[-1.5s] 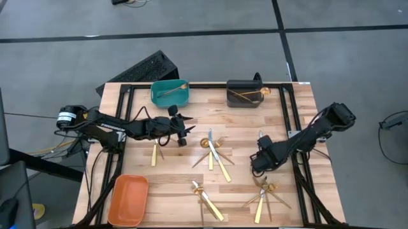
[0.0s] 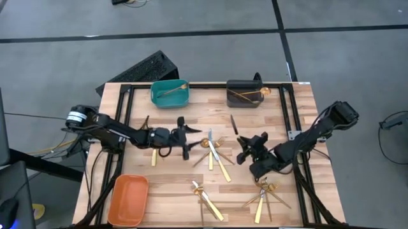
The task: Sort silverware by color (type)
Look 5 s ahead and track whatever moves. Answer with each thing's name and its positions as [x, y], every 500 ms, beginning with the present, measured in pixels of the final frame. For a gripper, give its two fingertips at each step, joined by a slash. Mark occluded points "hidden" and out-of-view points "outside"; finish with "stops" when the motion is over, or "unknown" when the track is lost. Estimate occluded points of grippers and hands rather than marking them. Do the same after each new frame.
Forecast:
knife with cream handle: [238, 136] [231, 139] [224, 142] [213, 145] [185, 152] [157, 158] [136, 186] [136, 195] [136, 202] stops
robot's left gripper: [202, 132]/[204, 141] [214, 125]/[218, 137] [214, 124]/[219, 132] [218, 132]/[218, 133] [210, 130]/[210, 130] [160, 153]/[160, 153] [143, 180]/[143, 180] [141, 181]/[142, 185] [154, 151]/[157, 157] [166, 142]/[170, 148] [170, 133]/[174, 138]
robot's right gripper: [237, 137]/[239, 136] [225, 135]/[227, 133] [221, 136]/[222, 135] [222, 138]/[224, 136] [219, 139]/[223, 135] [224, 129]/[229, 124] [223, 130]/[228, 125] [222, 130]/[227, 125] [221, 134]/[225, 128] [228, 139]/[232, 134] [223, 143]/[227, 137]

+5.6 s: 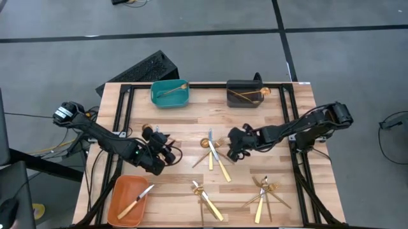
knife with cream handle: [219, 161] [219, 161] [219, 161] [220, 160] [222, 159] [224, 157] [231, 167] [227, 168] [220, 166] [217, 165] [216, 165]
robot's left gripper: [170, 134]/[175, 139] [169, 128]/[174, 133] [169, 128]/[174, 133] [169, 129]/[174, 133] [169, 129]/[174, 134] [170, 130]/[174, 134] [186, 135]/[189, 141] [201, 148]/[200, 156] [212, 157]/[209, 165] [210, 163]/[208, 168] [209, 165]/[208, 166]
robot's right gripper: [229, 145]/[232, 140] [239, 157]/[242, 152] [224, 159]/[227, 155] [219, 165]/[221, 161] [220, 162]/[222, 159] [218, 149]/[219, 147] [223, 167]/[222, 165] [222, 173]/[220, 171] [214, 167]/[212, 165] stops

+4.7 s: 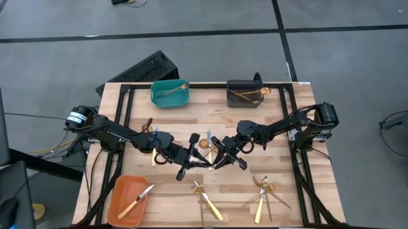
knife with cream handle: [217, 165] [215, 164] [186, 147] [164, 167] [143, 190] [136, 199] stops
gold fork: [208, 153] [208, 153] [208, 153] [208, 153] [208, 153] [208, 153] [208, 153] [208, 153] [205, 151] [202, 149] [196, 142]
robot's left gripper: [209, 164]/[208, 166] [210, 163]/[209, 163] [189, 143]/[189, 143] [152, 157]/[152, 157] [144, 183]/[144, 183] [148, 181]/[148, 185] [165, 151]/[166, 156] [168, 131]/[170, 136] [171, 125]/[174, 129] [173, 123]/[176, 126] [187, 133]/[189, 138]
robot's right gripper: [214, 168]/[212, 166] [212, 166]/[210, 163] [205, 145]/[204, 139] [205, 143]/[205, 138] [206, 145]/[206, 140] [206, 146]/[206, 141] [215, 145]/[217, 140] [221, 136]/[224, 132] [220, 144]/[222, 140] [217, 141]/[217, 141] [211, 137]/[211, 137]

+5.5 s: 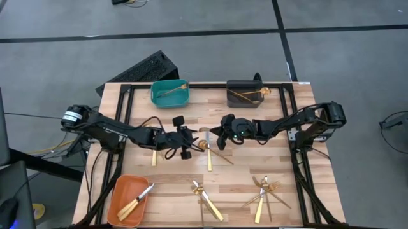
gold fork: [194, 133] [192, 131] [190, 122] [183, 89] [176, 89] [178, 92] stops
robot's left gripper: [197, 131]/[198, 136] [193, 128]/[194, 132] [192, 119]/[192, 119] [189, 90]/[189, 91] [178, 83]/[179, 83] [175, 83]/[176, 86] [183, 98]/[185, 102] [188, 117]/[189, 122] [192, 130]/[193, 135] stops
robot's right gripper: [210, 131]/[210, 131] [209, 130]/[209, 129] [209, 125]/[209, 124] [212, 130]/[215, 126] [213, 129]/[216, 125] [213, 129]/[215, 125] [216, 135]/[218, 131] [234, 131]/[236, 127] [242, 143]/[246, 139] [219, 149]/[221, 144] [214, 153]/[215, 149]

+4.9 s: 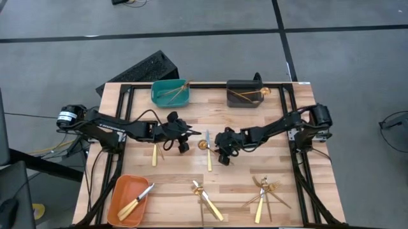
gold spoon: [215, 153] [215, 150] [212, 138] [211, 130] [208, 128] [203, 128] [203, 131] [206, 134] [212, 125] [214, 125] [211, 128]
robot's left gripper: [192, 127]/[194, 132] [191, 126]/[193, 131] [193, 128]/[195, 132] [204, 123]/[205, 129] [205, 130]/[205, 131] [199, 131]/[199, 131] [201, 142]/[201, 142] [201, 142]/[201, 142] [201, 129]/[202, 137] [207, 124]/[208, 134] [211, 126]/[212, 129]
robot's right gripper: [214, 152]/[215, 147] [214, 148]/[215, 146] [210, 123]/[211, 122] [208, 127]/[209, 126] [207, 129]/[208, 127] [210, 137]/[213, 130] [204, 147]/[203, 139] [199, 144]/[199, 142] [206, 124]/[206, 124] [218, 128]/[218, 127] [219, 132]/[219, 131]

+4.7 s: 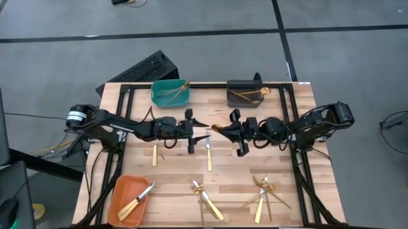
gold spoon: [213, 128] [209, 128] [206, 129] [202, 132] [200, 129] [200, 132] [201, 129] [215, 119] [238, 104] [251, 95] [252, 94]
robot's left gripper: [210, 126]/[210, 135] [209, 128]/[209, 129] [202, 135]/[202, 135] [199, 133]/[199, 134] [196, 132]/[197, 132] [195, 136]/[195, 136] [195, 131]/[195, 132] [189, 120]/[191, 125] stops
robot's right gripper: [219, 131]/[219, 130] [217, 132]/[216, 129] [214, 128]/[214, 125] [214, 125]/[214, 122] [220, 131]/[219, 123] [213, 130]/[213, 123] [211, 128]/[211, 128] [225, 109]/[225, 108] [256, 94]/[256, 94] [259, 93]/[259, 93] [260, 90]/[260, 90]

